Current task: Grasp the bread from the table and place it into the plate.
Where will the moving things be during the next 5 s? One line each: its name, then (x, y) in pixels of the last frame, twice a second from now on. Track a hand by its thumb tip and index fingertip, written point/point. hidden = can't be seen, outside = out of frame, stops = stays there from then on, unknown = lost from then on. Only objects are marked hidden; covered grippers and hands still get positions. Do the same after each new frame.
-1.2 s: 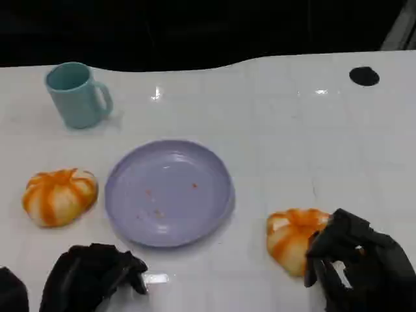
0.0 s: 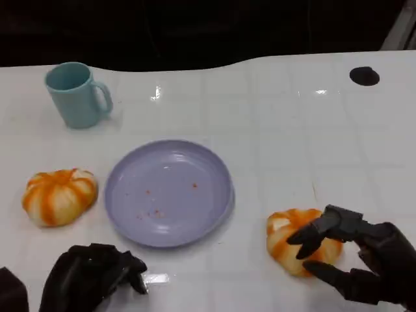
orange striped bread roll: (304, 242) (304, 242) (304, 242) (304, 242) (302, 240) (296, 235) (293, 230) (289, 223) (261, 204) (224, 188) (197, 184)
right robot hand: (304, 264)/(288, 241) (313, 284)/(276, 222) (316, 287)/(270, 215) (315, 278)/(272, 213) (316, 272)/(278, 214) (305, 263)/(273, 215) (299, 257)/(272, 215) (295, 251)/(272, 211) (266, 234)/(247, 191) (231, 217)/(209, 175) (203, 212)/(180, 169)

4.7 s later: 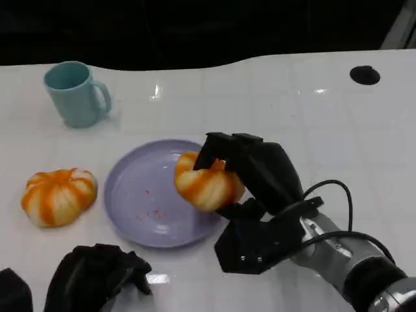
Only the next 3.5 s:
orange striped bread roll: (209, 181) (189, 185) (149, 208) (154, 207) stops
right robot hand: (216, 210)/(194, 168) (194, 213)/(171, 170) (175, 209)/(151, 149) (188, 211)/(166, 146) (219, 220)/(202, 175) (262, 233)/(250, 225) (299, 245)/(291, 268) (309, 253)/(303, 280)

